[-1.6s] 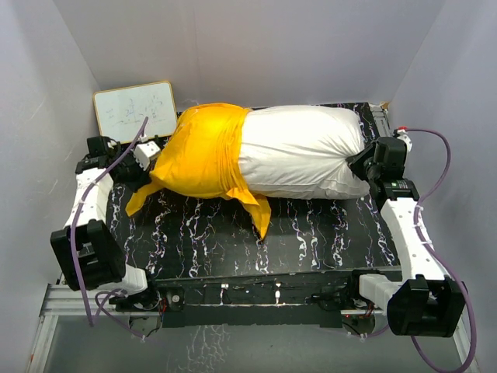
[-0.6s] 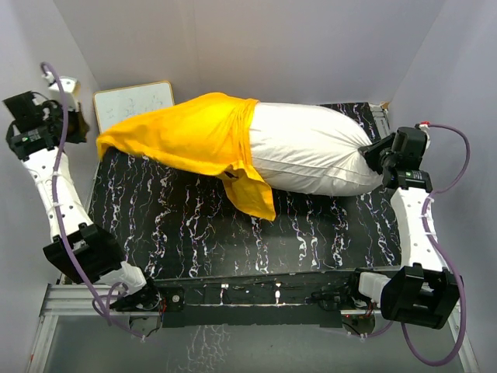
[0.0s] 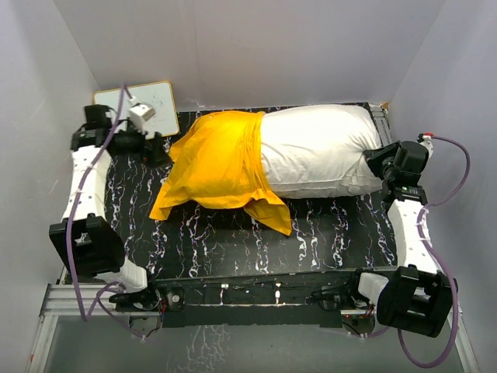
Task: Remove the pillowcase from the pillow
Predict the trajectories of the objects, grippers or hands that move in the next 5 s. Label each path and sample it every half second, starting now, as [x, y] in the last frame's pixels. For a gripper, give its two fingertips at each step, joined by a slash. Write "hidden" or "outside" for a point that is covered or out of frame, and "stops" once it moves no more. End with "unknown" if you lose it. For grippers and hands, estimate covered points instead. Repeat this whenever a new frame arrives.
white pillow: [284, 155] [278, 163] [271, 170] [267, 174] [259, 173] [264, 189] [258, 173] [246, 149] [246, 146] [250, 150] [248, 151]
yellow pillowcase: [220, 166] [214, 170] [209, 175] [204, 179] [190, 186] [191, 194] [190, 173] [187, 157] [189, 158] [192, 163] [192, 163]
robot's left gripper: [152, 149]/[170, 159] [198, 142]/[212, 147] [202, 182]/[203, 183] [196, 186]/[202, 197] [165, 135]/[182, 150] [191, 136]/[206, 144] [201, 140]/[202, 141] [179, 115]/[181, 116] [170, 144]/[185, 159] [152, 156]/[168, 181] [159, 168]/[160, 170]
robot's right gripper: [365, 151]/[366, 153] [355, 139]/[371, 157] [320, 92]/[343, 106] [306, 124]/[313, 128] [287, 104]/[288, 104] [299, 126]/[300, 126] [302, 121]/[303, 121] [306, 106]/[308, 106] [315, 127]/[316, 127] [324, 115]/[326, 115] [307, 115]/[333, 121]

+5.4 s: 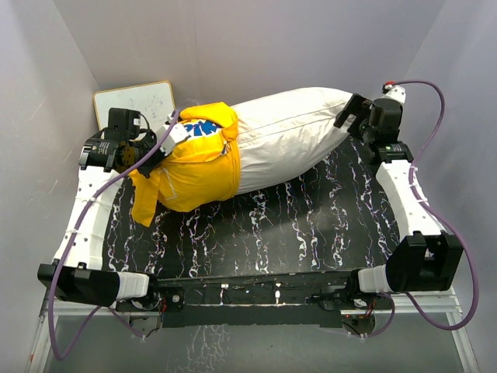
white pillow: [248, 149] [246, 146] [246, 145] [250, 141] [253, 140] [264, 136] [275, 134] [288, 136] [301, 140] [302, 139] [296, 140]
yellow pillowcase: [191, 159] [191, 157] [195, 155] [203, 150] [203, 147] [202, 144] [186, 143] [158, 157] [126, 175] [113, 180] [147, 185]
robot's left gripper: [158, 163]/[159, 165] [157, 158]/[158, 159] [150, 147]/[163, 166] [153, 164]/[162, 177] [163, 153]/[175, 167] [149, 151]/[150, 151] [107, 139]/[108, 140] [61, 162]/[63, 163] [27, 167]/[29, 167] [62, 110]/[63, 111] [155, 125]/[168, 132]
robot's right gripper: [338, 114]/[364, 126] [287, 119]/[302, 120] [293, 122]/[295, 122] [313, 122]/[315, 122] [318, 124]/[320, 124] [327, 122]/[329, 123] [346, 123]/[348, 124] [350, 125]/[352, 126] [366, 129]/[368, 130] [373, 125]/[374, 127] [360, 138]/[362, 140]

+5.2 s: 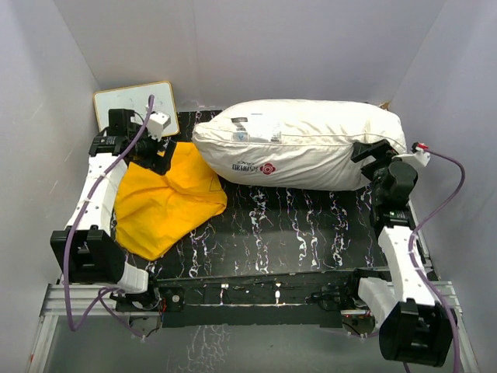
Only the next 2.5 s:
white pillow: [300, 145] [298, 164] [295, 180] [293, 183] [291, 186] [275, 192]
yellow pillowcase: [166, 199] [163, 200] [160, 200] [159, 198] [157, 198] [154, 199]
robot's left gripper: [147, 155]/[171, 167] [128, 125]/[159, 132] [154, 187]/[179, 189] [158, 190]/[182, 191] [154, 189]/[178, 190] [152, 189]/[177, 189]
robot's right gripper: [358, 142]/[374, 157] [418, 145]/[438, 170] [391, 158]/[411, 181] [377, 158]/[398, 178] [365, 160]/[388, 175] [348, 157]/[375, 164]

